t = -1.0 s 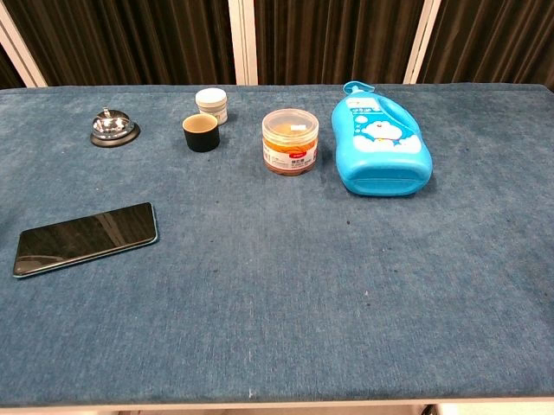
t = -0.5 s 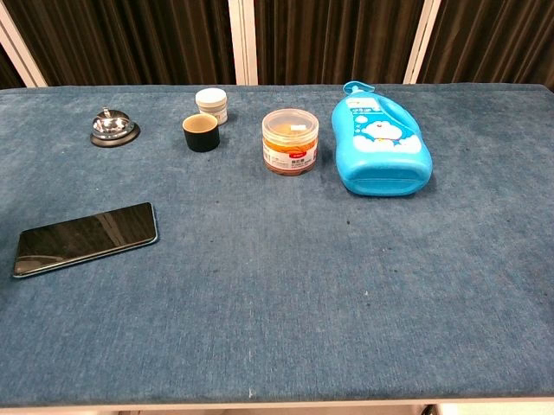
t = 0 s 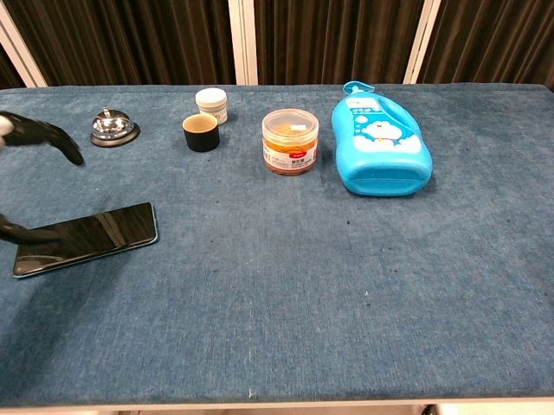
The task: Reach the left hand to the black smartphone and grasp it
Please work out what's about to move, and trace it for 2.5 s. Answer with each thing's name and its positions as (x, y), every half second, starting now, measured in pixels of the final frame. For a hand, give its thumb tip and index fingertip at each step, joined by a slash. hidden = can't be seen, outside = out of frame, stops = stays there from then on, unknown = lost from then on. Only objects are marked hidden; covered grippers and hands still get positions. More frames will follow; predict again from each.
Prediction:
black smartphone with teal back: (87, 239) (87, 239) (86, 238) (87, 233) (96, 218) (145, 212)
left robot hand: (64, 236)/(81, 163) (90, 266)/(100, 209) (93, 272)/(101, 221) (96, 262)/(103, 220) (91, 230)/(107, 202) (134, 217)/(161, 196)

